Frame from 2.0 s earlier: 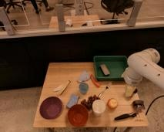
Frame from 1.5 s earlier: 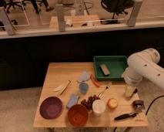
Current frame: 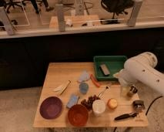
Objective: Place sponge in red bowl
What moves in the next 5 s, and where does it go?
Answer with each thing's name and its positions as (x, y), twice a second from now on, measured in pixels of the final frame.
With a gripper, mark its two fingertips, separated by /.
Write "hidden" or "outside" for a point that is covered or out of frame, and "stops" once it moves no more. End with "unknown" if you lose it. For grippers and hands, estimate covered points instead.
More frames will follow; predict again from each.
robot's right gripper: (122, 95)/(114, 76) (109, 99)/(95, 83) (103, 104)/(86, 92) (103, 104)/(86, 92) (98, 101)/(78, 93) (86, 99)/(66, 95) (81, 98)/(63, 94) (79, 98)/(62, 95) (78, 98)/(61, 95) (78, 98)/(61, 95) (79, 99)/(62, 96)

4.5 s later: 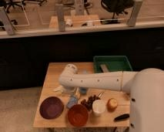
blue sponge: (73, 101) (73, 101) (73, 101) (73, 101) (73, 101) (72, 101) (71, 101) (70, 98) (69, 95) (70, 93) (71, 93)
robot's right gripper: (78, 98)/(61, 95) (79, 99)/(62, 96) (80, 100)/(64, 98) (81, 101)/(64, 99) (80, 102)/(66, 100) (78, 102)/(67, 100) (77, 101)/(66, 99) (76, 98)/(65, 95) (76, 94)/(64, 92) (77, 91)/(65, 89) (77, 90)/(65, 87)

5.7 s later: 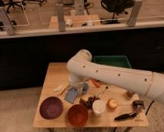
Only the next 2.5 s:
blue sponge: (72, 94) (74, 104) (75, 110) (76, 113) (77, 115) (80, 115)
robot's right gripper: (80, 93)/(67, 90) (81, 103)/(68, 99) (82, 108)/(69, 105) (84, 111)/(71, 109) (88, 112)/(69, 109) (88, 112)/(69, 110)

